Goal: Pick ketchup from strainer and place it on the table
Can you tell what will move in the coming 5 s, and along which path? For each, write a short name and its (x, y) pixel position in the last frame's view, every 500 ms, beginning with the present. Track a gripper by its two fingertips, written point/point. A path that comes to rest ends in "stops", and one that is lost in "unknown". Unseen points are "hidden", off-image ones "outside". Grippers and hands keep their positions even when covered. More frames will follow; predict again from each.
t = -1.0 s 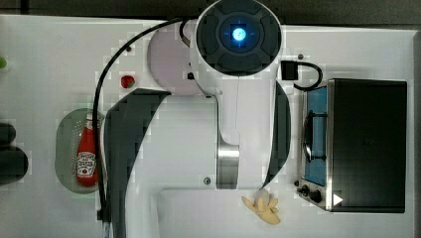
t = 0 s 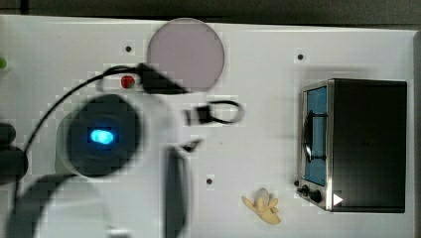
red ketchup bottle: hidden hidden (89, 151) (89, 151) (89, 151) (90, 149) (80, 144) (79, 125) (108, 94) (179, 70) hidden
gripper: (188, 134)/(151, 110) (88, 150)/(50, 145) (63, 165)/(26, 168) (90, 159)/(57, 160) (101, 169)/(72, 169) (98, 169)/(78, 168) (92, 171)/(73, 169) (52, 156)/(27, 150) (71, 126)/(46, 117) (169, 96)/(147, 82) (237, 110)/(217, 97)

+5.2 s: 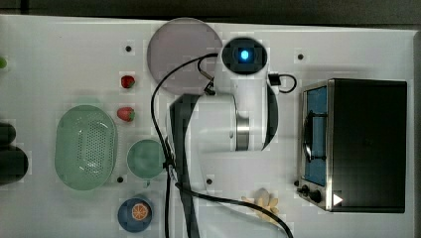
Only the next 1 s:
gripper: (239, 117)/(220, 104) (226, 136)/(208, 127) (231, 140)/(205, 129)

